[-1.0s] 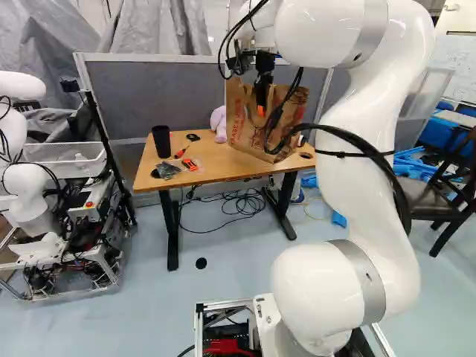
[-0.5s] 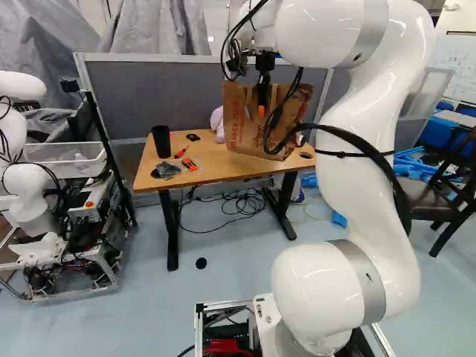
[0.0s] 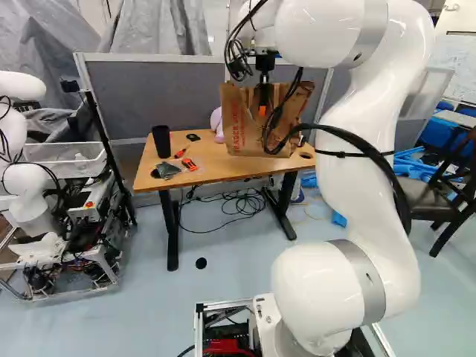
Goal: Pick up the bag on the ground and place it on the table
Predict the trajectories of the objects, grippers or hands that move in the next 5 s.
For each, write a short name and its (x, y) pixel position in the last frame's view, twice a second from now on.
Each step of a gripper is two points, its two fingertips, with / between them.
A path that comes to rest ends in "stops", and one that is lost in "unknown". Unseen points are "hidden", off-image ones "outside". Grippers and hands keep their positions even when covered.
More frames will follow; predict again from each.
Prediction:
brown paper bag: (264, 119) (264, 119) (261, 119) (255, 121) (250, 126) (245, 132) (246, 133) stops
robot's right gripper: (261, 115)/(261, 115) (261, 115)/(260, 115) (259, 115)/(259, 115) (252, 116)/(251, 115) (249, 122)/(248, 122) (242, 127)/(242, 127) (242, 129)/(240, 125) (245, 123)/(238, 112) (246, 116)/(239, 104) (249, 111)/(240, 98) (252, 105)/(242, 91)

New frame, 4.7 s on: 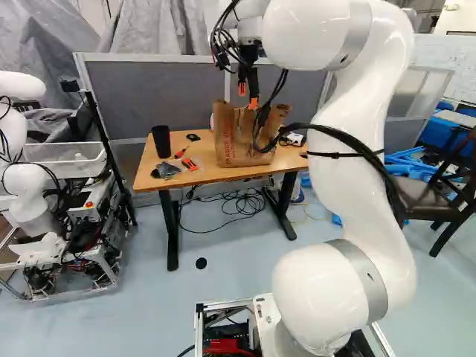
robot's right gripper: (250, 109)/(241, 96) (253, 104)/(243, 90) (256, 107)/(244, 93) (259, 110)/(246, 95) (258, 111)/(246, 96) (255, 116)/(247, 99) (251, 123)/(248, 103) (246, 132)/(250, 109) (242, 140)/(253, 118) (239, 148)/(259, 128) (239, 153)/(265, 138)

